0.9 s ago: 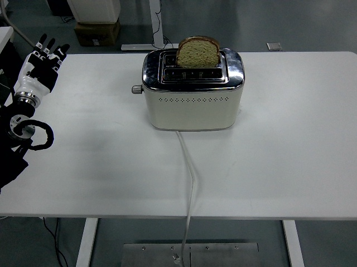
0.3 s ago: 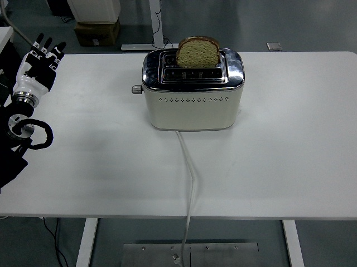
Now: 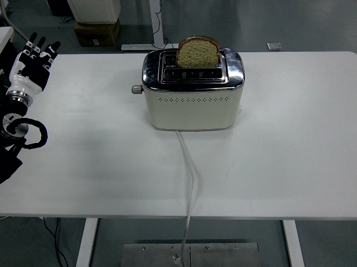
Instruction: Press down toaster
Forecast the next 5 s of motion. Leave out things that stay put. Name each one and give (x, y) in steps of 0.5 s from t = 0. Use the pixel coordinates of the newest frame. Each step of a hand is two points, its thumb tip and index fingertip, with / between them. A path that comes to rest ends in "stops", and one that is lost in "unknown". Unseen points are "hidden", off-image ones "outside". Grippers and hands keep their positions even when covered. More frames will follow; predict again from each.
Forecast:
silver toaster lever: (137, 90) (137, 90) (137, 90) (137, 90) (137, 90) (137, 90) (137, 90) (137, 90) (137, 90) (137, 92) (141, 97)
slice of bread: (198, 55) (198, 55) (198, 55) (198, 55) (198, 55) (198, 55) (198, 55) (198, 55) (198, 55) (198, 59) (201, 64)
black and white robot hand: (59, 43)/(35, 33) (64, 46)/(41, 35) (74, 58)/(54, 32) (83, 72)/(69, 33) (85, 86)/(80, 41) (86, 94)/(84, 48) (93, 112)/(100, 67) (106, 123)/(121, 77) (114, 128)/(131, 83) (119, 134)/(137, 89) (124, 140)/(142, 94)

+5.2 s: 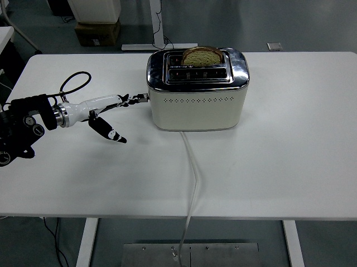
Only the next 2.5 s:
silver toaster lever: (143, 98) (143, 100) (142, 97) (141, 91) stops
slice of bread: (202, 65) (202, 68) (202, 64) (201, 55) stops
black and white robot hand: (126, 141)/(143, 96) (124, 146)/(140, 102) (121, 145)/(136, 101) (113, 124)/(118, 81) (91, 85)/(79, 46) (73, 61)/(51, 36)

